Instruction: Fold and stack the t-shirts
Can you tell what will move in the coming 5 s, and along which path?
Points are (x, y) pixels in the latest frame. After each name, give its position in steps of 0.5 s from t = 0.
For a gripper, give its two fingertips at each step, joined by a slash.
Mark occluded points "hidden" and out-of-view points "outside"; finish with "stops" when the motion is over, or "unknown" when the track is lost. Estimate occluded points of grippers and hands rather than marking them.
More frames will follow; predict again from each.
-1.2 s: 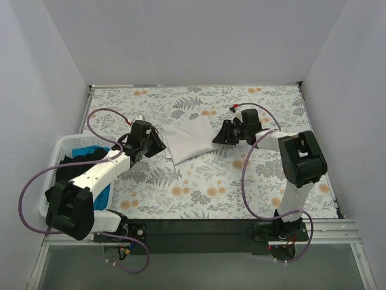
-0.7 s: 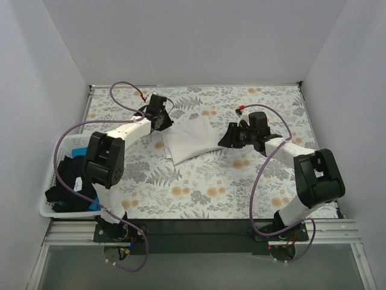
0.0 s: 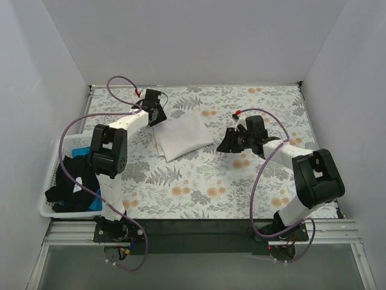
folded white t-shirt: (182, 136) (181, 135) (180, 134) (180, 134) (180, 134) (180, 134) (194, 130) (232, 119) (270, 108) (280, 106) (280, 106)
robot's left gripper: (159, 121)/(162, 117) (158, 117)/(161, 111) (158, 119)/(161, 113) (152, 115)/(155, 108) (146, 111)/(151, 99) (141, 152)/(147, 140) (140, 155)/(146, 143) (140, 156)/(146, 144) (138, 156)/(144, 145) (138, 157)/(144, 144) (125, 134)/(134, 116)
robot's right gripper: (217, 149)/(222, 148) (214, 148)/(220, 148) (203, 137)/(209, 137) (196, 139)/(201, 140) (197, 136)/(203, 136) (201, 132)/(210, 130) (200, 133)/(207, 132) (222, 121)/(222, 121) (292, 106)/(292, 106) (292, 100)/(309, 98) (297, 86)/(325, 91)

